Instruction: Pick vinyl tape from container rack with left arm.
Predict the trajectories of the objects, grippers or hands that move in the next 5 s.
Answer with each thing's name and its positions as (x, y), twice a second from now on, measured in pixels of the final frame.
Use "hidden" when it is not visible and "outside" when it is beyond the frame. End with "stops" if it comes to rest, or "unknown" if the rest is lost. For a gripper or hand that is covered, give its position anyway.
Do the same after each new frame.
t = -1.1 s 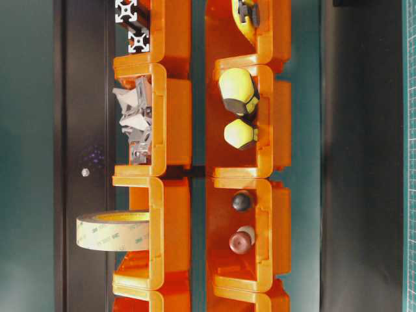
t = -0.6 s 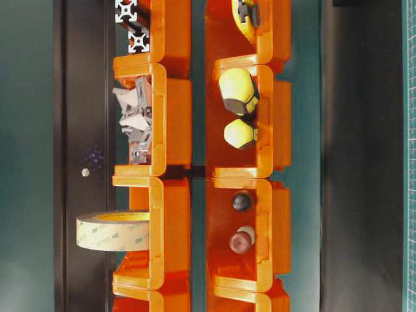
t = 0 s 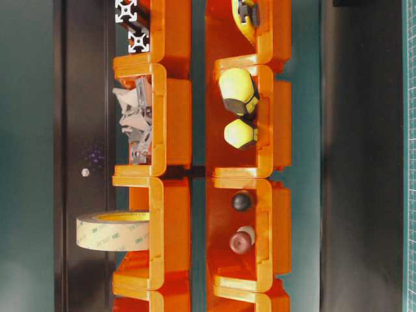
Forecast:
red vinyl tape roll: hidden hidden hidden hidden hidden (71, 295) (191, 269) (310, 243) (404, 222) hidden hidden

